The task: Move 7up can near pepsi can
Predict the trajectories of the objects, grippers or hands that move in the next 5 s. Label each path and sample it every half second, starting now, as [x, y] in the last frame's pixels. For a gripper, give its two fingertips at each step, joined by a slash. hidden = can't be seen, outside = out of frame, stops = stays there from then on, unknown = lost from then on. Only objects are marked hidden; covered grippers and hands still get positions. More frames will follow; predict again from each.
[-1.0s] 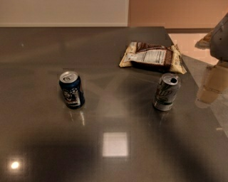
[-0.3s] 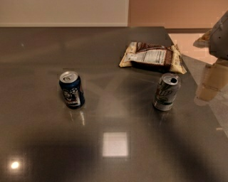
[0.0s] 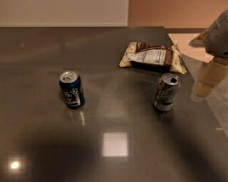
silver 7up can: [166, 92] [166, 92] [166, 92] [166, 92] [166, 92] [166, 94] [165, 96] [156, 93] [147, 90] [132, 89] [118, 90]
robot gripper: [190, 44]/[195, 98] [184, 48]/[191, 98] [179, 53]/[187, 101] [176, 58]/[184, 105] [172, 63]/[181, 109] [166, 72]/[173, 105] [161, 80]/[165, 100] [151, 77]/[155, 97] [141, 74]/[145, 93] [125, 73]/[129, 92] [111, 74]/[116, 94]

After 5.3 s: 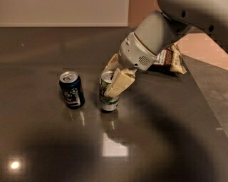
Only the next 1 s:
silver 7up can: [109, 91] [102, 92] [97, 93]
robot gripper: [102, 75]/[107, 95] [94, 77]/[99, 96] [89, 78]/[94, 97]

